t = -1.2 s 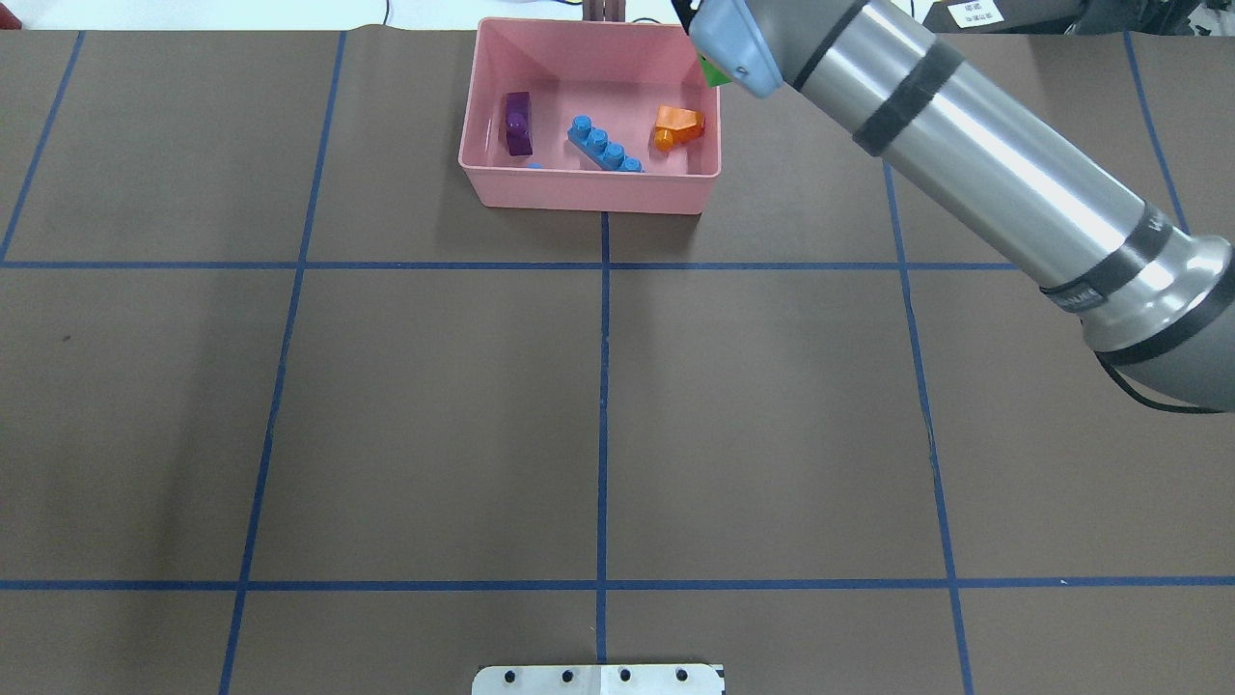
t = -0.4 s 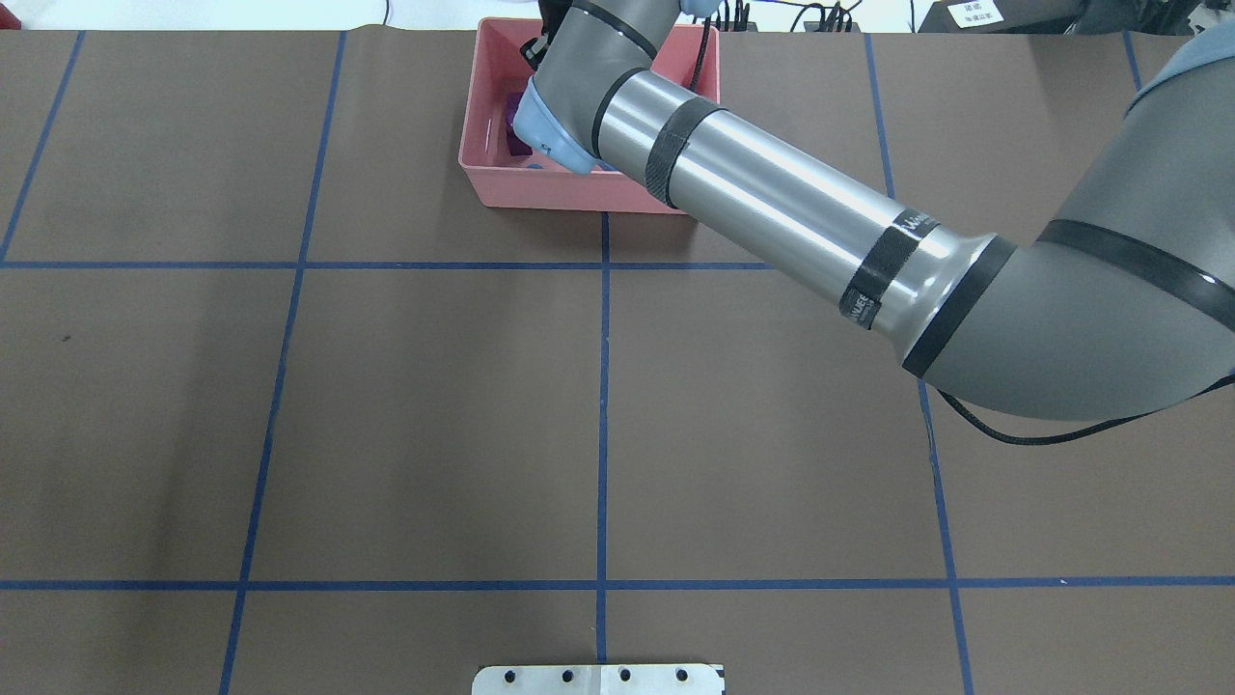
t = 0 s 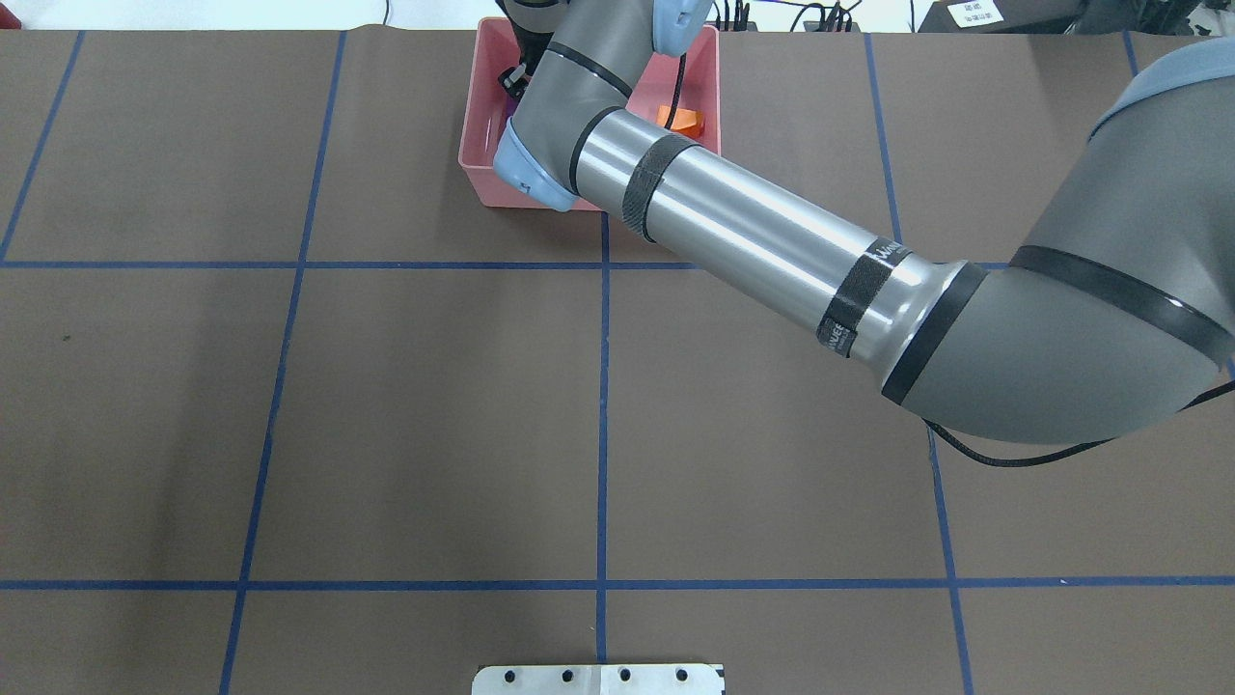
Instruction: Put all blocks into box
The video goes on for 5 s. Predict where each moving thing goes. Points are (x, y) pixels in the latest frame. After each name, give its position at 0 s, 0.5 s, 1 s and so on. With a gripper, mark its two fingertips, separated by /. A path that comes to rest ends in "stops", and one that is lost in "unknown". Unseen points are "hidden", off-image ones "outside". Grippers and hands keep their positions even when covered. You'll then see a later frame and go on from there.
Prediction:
robot's right gripper: (554, 109)/(581, 90) (532, 122)/(589, 83) (550, 90)/(614, 57) (644, 62)/(714, 40) (829, 124)/(898, 104) (1094, 219)/(1164, 190) outside outside outside outside outside

